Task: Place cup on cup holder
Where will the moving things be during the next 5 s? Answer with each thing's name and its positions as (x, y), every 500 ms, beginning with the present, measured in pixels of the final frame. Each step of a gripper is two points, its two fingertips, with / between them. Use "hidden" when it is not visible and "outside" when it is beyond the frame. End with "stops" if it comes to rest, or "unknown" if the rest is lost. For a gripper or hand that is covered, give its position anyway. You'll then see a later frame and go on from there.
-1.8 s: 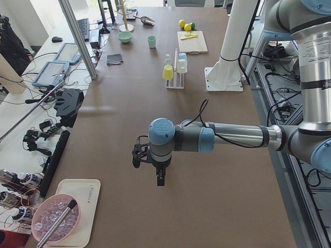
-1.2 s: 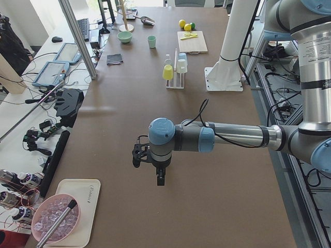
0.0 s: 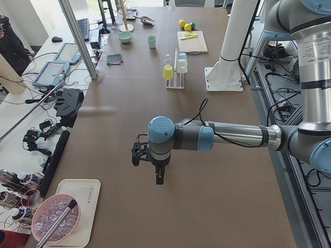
robot's left gripper: (160, 181)/(160, 162) (159, 180)/(160, 161) (159, 180)/(160, 161) (159, 181)/(160, 161) (159, 182)/(160, 162) (155, 180)/(156, 161) (139, 163)/(144, 145) (131, 144)/(137, 130) (135, 149)/(140, 135) (145, 145)/(151, 133) (144, 150)/(151, 138)
robot's right gripper: (167, 6)/(168, 2) (167, 6)/(168, 2) (164, 8)/(164, 4) (159, 15)/(157, 10) (156, 22)/(154, 18) (155, 28)/(151, 24) (151, 33)/(147, 29) (151, 37)/(147, 32) (152, 37)/(146, 31) (156, 35)/(148, 30) (156, 36)/(147, 33)

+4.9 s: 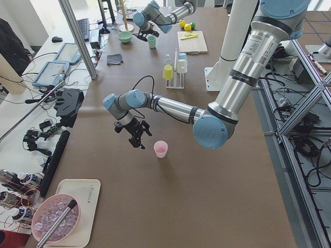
pink cup: (161, 149) (161, 149) (161, 149) (161, 149) (162, 149) (163, 148) (164, 148) (161, 145) (147, 141) (134, 137) (126, 135)
robot's left gripper: (144, 148)/(151, 136) (145, 155)/(152, 143) (150, 156)/(156, 143) (157, 156)/(162, 144) (161, 157)/(166, 144) (162, 158)/(167, 146) (164, 157)/(168, 148) (163, 154)/(167, 145) (146, 150)/(151, 140) (127, 150)/(135, 142) (118, 127)/(126, 120)
robot's right gripper: (157, 36)/(148, 33) (151, 38)/(141, 37) (150, 41)/(140, 41) (151, 40)/(142, 41) (152, 40)/(142, 40) (153, 42)/(144, 41) (154, 43)/(145, 42) (156, 44)/(146, 43) stops

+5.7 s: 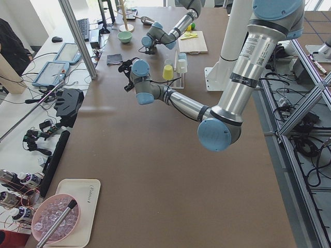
pink cup: hidden hidden hidden (173, 50) (177, 52) (180, 54) (182, 56) (181, 57) (181, 58) (180, 60) (180, 64)
robot's left gripper: (129, 89)/(137, 83) (139, 71)/(147, 65) (155, 56)/(163, 50) (171, 50)/(180, 46) (177, 53)/(185, 49) (177, 54)/(185, 50) (177, 57)/(184, 53) (175, 58)/(183, 54) (175, 59)/(183, 55) (174, 61)/(182, 58) (174, 62)/(184, 57)
robot's right gripper: (158, 43)/(149, 42) (158, 42)/(149, 41) (158, 41)/(149, 41) (158, 40)/(151, 40) (155, 36)/(148, 36) (154, 28)/(147, 27) (153, 24)/(146, 23) (151, 23)/(144, 21) (151, 24)/(143, 22) (148, 23)/(140, 20) (146, 25)/(139, 22)

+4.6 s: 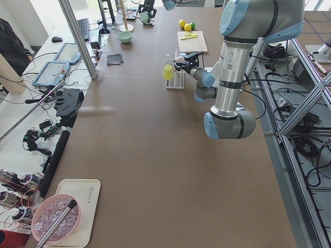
pink cup: (179, 60) (180, 65) (181, 69) (182, 73) stops
green cup: (145, 18) (148, 25) (152, 32) (156, 39) (161, 45) (163, 49) (165, 50) (167, 53) (169, 56) (170, 59) (170, 59)
robot's left gripper: (174, 61)/(182, 58) (174, 61)/(184, 57) (173, 58)/(184, 54) (166, 65)/(177, 60) (154, 75)/(164, 69) (144, 93)/(154, 84) (147, 113)/(153, 101) (149, 136)/(151, 123) (156, 167)/(158, 150) (171, 192)/(170, 172) (171, 197)/(170, 176)
robot's right gripper: (147, 23)/(140, 20) (146, 26)/(140, 24) (151, 36)/(146, 35) (156, 43)/(150, 42) (162, 51)/(157, 50) (164, 54)/(159, 52) (165, 55)/(160, 53) (167, 56)/(161, 54) (168, 56)/(162, 54) (171, 56)/(163, 53) (171, 56)/(163, 54)

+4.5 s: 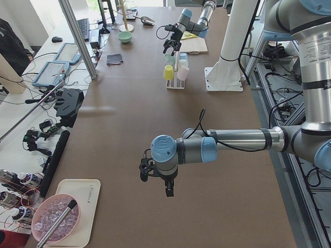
robot's left gripper: (170, 191)/(170, 172) (171, 197)/(170, 177) (169, 192)/(166, 172) (168, 186)/(165, 166) (166, 185)/(164, 165) stops
robot's right gripper: (171, 56)/(163, 53) (171, 56)/(163, 54) (171, 55)/(164, 52) (168, 51)/(161, 48) (162, 45)/(157, 40) (160, 39)/(156, 33) (156, 28)/(153, 21) (155, 16)/(155, 10) (162, 7)/(162, 1) (166, 1)/outside (167, 1)/outside

